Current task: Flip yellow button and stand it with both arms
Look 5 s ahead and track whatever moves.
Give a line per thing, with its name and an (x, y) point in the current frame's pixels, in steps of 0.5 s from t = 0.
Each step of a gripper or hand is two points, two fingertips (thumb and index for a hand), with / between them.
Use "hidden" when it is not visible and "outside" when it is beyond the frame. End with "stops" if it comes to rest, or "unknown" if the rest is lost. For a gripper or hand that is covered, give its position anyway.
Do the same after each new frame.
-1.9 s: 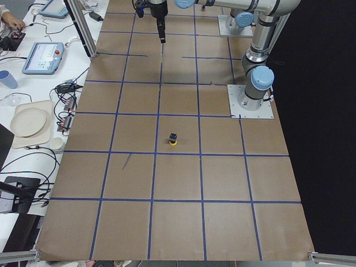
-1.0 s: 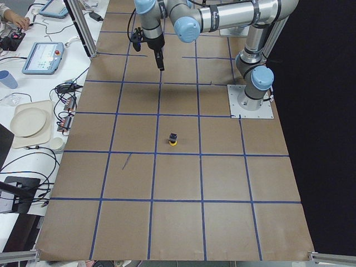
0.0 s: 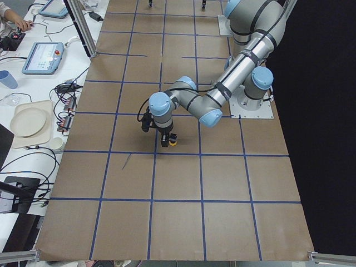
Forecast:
yellow button with black body: (173, 139) (173, 139) (173, 139) (173, 139) (173, 140) (172, 133) (171, 126) (171, 99) (171, 71) hidden hidden
human hand: (30, 24)/(27, 31) (22, 26)/(20, 31) stops
robot's left gripper: (168, 144)/(169, 128) (175, 144)/(176, 130) (175, 144)/(177, 130) (174, 144)/(176, 131) (173, 143)/(176, 132) (173, 141)/(176, 134) (171, 135)/(173, 130) (172, 95)/(173, 90) (174, 57)/(175, 51) (173, 20)/(174, 13) (174, 1)/outside

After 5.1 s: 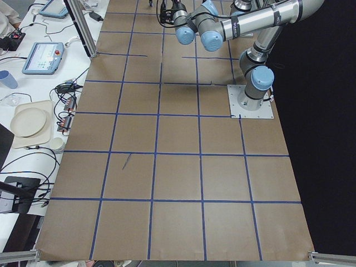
robot's left gripper: (173, 0)/outside outside outside outside outside outside outside outside outside (176, 2)/outside (176, 20)/(175, 2)

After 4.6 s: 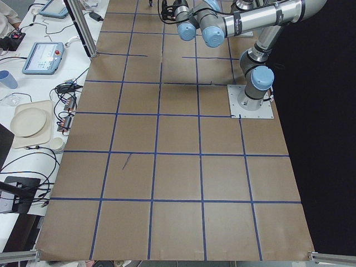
robot's left gripper: (176, 3)/outside (176, 23)/(175, 5) (174, 51)/(174, 34) (167, 64)/(169, 50) (166, 48)/(167, 36) (163, 46)/(164, 34) (163, 47)/(163, 35) (163, 47)/(162, 35) (165, 51)/(165, 38) stops
robot's right gripper: outside outside outside outside outside outside outside outside stops

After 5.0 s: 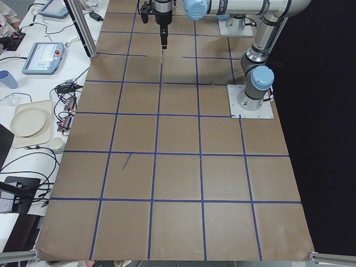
robot's right gripper: (174, 2)/(173, 0) (174, 2)/(173, 1) (174, 2)/(173, 1) (175, 3)/(174, 1) (176, 2)/(174, 0) outside outside outside outside outside outside

